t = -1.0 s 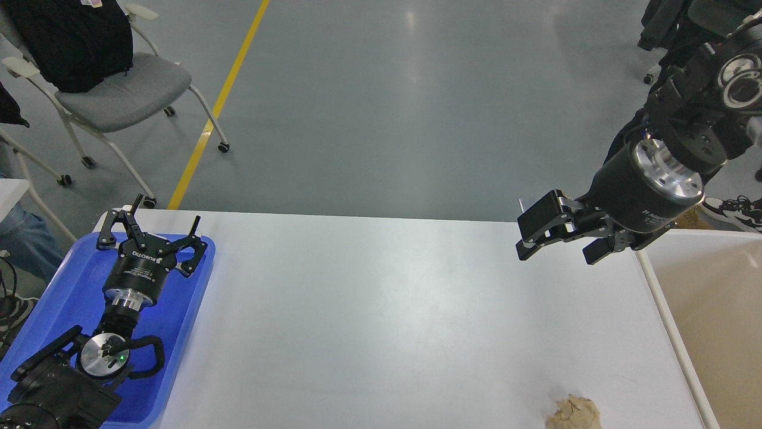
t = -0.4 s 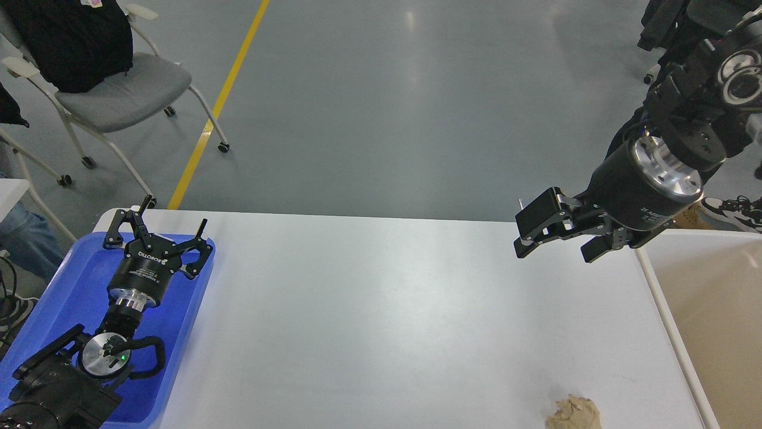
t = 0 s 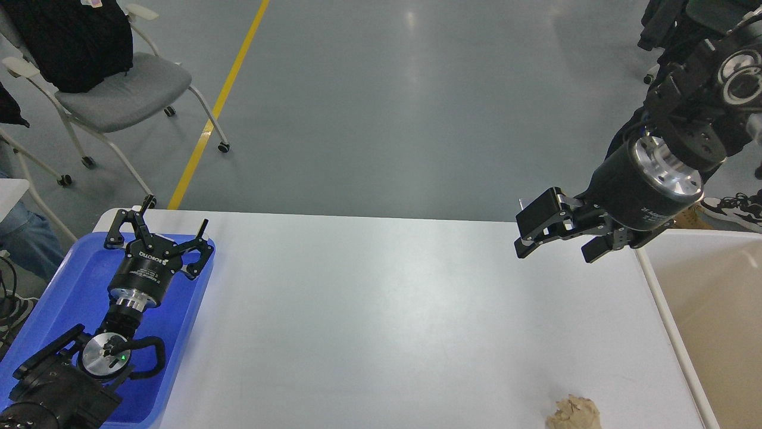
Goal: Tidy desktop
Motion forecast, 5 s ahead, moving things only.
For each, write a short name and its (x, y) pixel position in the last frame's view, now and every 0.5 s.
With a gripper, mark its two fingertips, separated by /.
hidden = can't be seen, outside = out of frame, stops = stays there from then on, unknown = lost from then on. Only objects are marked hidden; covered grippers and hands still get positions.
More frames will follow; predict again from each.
crumpled brown paper ball: (574, 416) (574, 416) (574, 416) (574, 416) (574, 416) (574, 416) (574, 416) (574, 416) (575, 416) (593, 420) (616, 394)
robot's right gripper: (510, 247)/(570, 253) (511, 248)/(571, 254) (521, 265)/(580, 270) (543, 317)/(599, 318) (573, 360)/(627, 363) (562, 388)/(615, 395) (550, 404)/(601, 410) (547, 412)/(597, 417) (556, 413)/(581, 415) (578, 415)/(578, 415) (598, 380)/(598, 380)

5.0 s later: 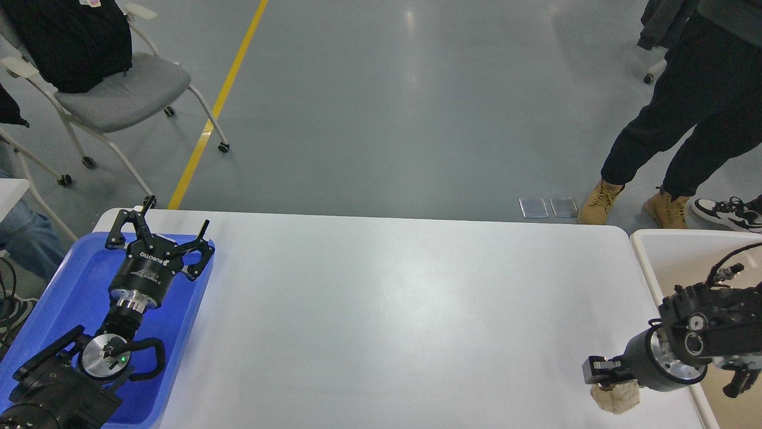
crumpled brown paper ball: (616, 394) (656, 299) (704, 190) (737, 107) (738, 170) (728, 243) (730, 295) (720, 323) hidden hidden hidden
robot's right gripper: (598, 380)/(598, 380) (632, 287)/(632, 287) (673, 180)/(673, 180) (747, 84)/(747, 84) (755, 169)/(755, 169) (742, 272)/(742, 272) (755, 318)/(755, 318) (739, 301)/(729, 347) (732, 273)/(721, 319) (680, 202)/(655, 243) (567, 157)/(537, 196)

